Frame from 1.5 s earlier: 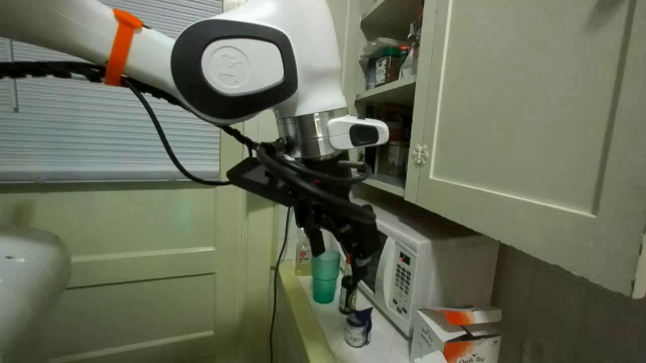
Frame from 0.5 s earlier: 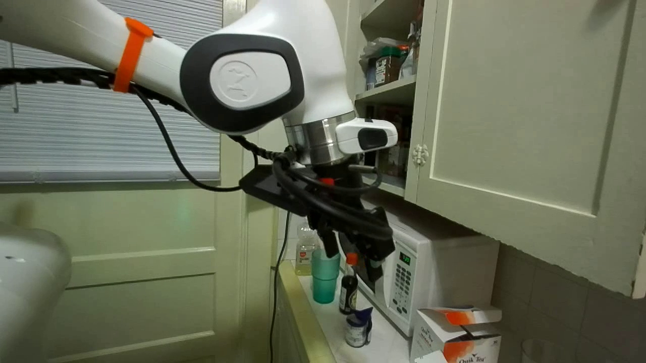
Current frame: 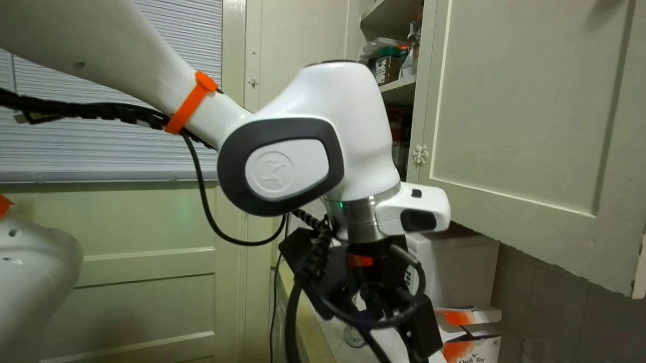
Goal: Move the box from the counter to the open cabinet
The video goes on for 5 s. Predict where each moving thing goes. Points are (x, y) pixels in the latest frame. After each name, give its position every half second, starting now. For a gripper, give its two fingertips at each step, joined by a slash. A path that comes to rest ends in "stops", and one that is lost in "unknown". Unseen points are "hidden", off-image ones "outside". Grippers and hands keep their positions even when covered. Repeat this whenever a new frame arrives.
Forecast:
small green carton box: (434, 362) (434, 362) (434, 362) (434, 362) hidden hidden (430, 359) hidden hidden hidden (414, 362)
gripper: outside/(379, 322) outside/(432, 346) outside/(450, 343) outside/(473, 352) outside outside outside outside outside outside outside

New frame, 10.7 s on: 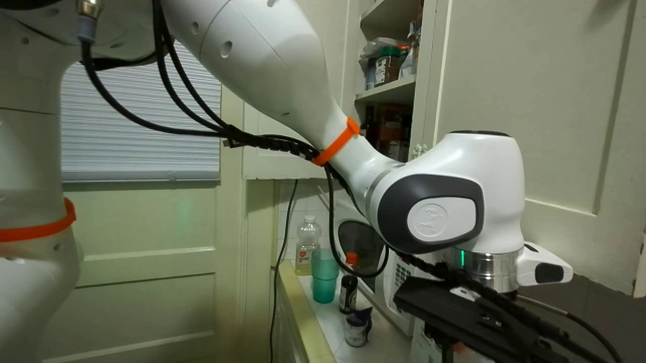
gripper: outside outside outside outside outside outside outside outside outside (450, 344)/(413, 340) (435, 301)/(403, 302)

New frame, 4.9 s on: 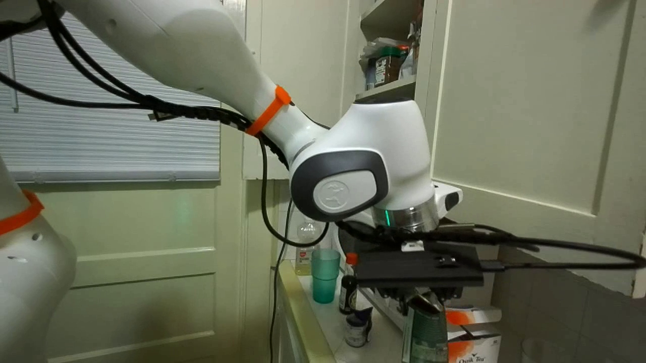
small green carton box: (426, 339) (405, 281) (394, 243) (392, 234) (392, 234) (379, 205) (374, 170) (385, 156) (395, 156) (395, 163) (393, 164)
gripper: (440, 313)/(407, 313) (414, 264)/(388, 267) (399, 222)/(379, 226) (399, 219)/(379, 224) (399, 219)/(379, 224) (379, 195)/(368, 199) (377, 162)/(369, 167) (384, 150)/(378, 154) (403, 147)/(394, 153) (402, 139)/(382, 152) (402, 138)/(377, 155)

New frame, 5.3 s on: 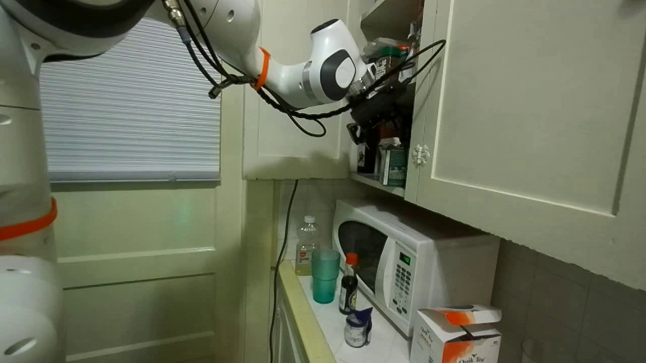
small green carton box: (393, 164) (393, 164) (393, 164) (393, 164) (393, 164) (394, 165) (399, 165) (405, 165) (410, 165) stops
gripper: (395, 131)/(372, 149) (373, 117)/(348, 135) (367, 122)/(339, 137) (369, 130)/(341, 145) (377, 157)/(358, 163) (376, 170)/(374, 170) (387, 174)/(387, 174) (397, 175)/(397, 175) (401, 174)/(401, 174) (393, 169)/(393, 169) (369, 164)/(367, 165)

